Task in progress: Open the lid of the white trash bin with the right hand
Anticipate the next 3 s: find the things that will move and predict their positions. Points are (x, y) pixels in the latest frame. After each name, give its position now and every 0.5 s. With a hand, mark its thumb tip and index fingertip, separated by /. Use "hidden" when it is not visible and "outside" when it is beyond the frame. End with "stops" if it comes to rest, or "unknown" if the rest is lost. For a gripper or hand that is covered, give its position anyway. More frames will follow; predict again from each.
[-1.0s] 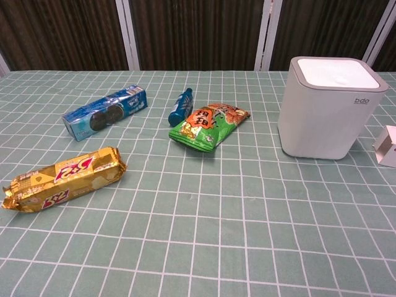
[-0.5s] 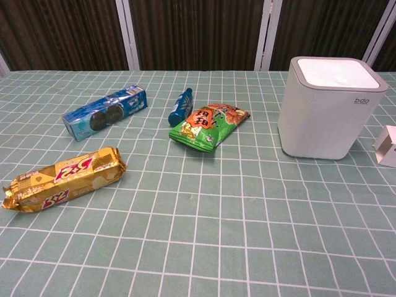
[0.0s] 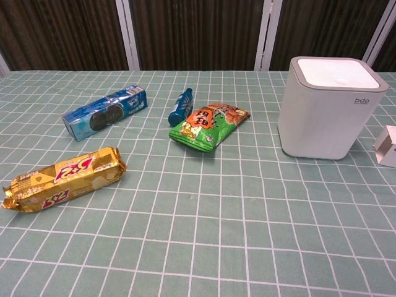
white trash bin lid: (337, 73) (337, 73) (337, 73) (338, 74) (341, 64) (338, 49) (335, 44)
right hand: outside (395, 102)/(374, 74) (395, 114)/(353, 83) (392, 123)/(349, 83) (392, 109)/(354, 61) outside outside

